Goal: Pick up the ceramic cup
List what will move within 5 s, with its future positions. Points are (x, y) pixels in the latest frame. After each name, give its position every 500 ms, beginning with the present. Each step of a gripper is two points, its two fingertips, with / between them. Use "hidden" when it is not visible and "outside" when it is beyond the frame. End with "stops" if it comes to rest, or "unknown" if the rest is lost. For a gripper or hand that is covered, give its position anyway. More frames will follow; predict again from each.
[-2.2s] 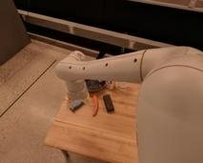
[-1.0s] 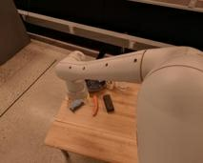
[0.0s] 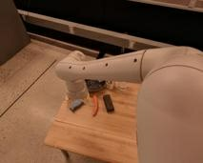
robot's right gripper: (71, 107)/(91, 105) (80, 87)/(98, 89) (103, 84)/(121, 90) (103, 83)/(120, 89) (119, 72)/(135, 79) (130, 71)/(144, 81) (124, 71)/(137, 81) (123, 76)/(137, 84) (124, 74)/(137, 82) (122, 77)/(135, 86) (118, 82)/(131, 90)

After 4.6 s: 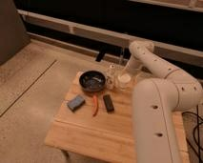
white ceramic cup: (124, 81) (122, 83) (121, 84) (121, 84) (121, 84) (121, 84) (120, 84) stops
robot's right gripper: (121, 78)/(134, 86) (118, 84)/(130, 91) (119, 86)/(128, 91) (119, 86)/(128, 91) (120, 89)/(128, 94) (120, 87)/(129, 93) (119, 87)/(127, 93) (119, 87)/(128, 93) (117, 86)/(130, 94) (120, 88)/(126, 92) (123, 89)/(124, 89)

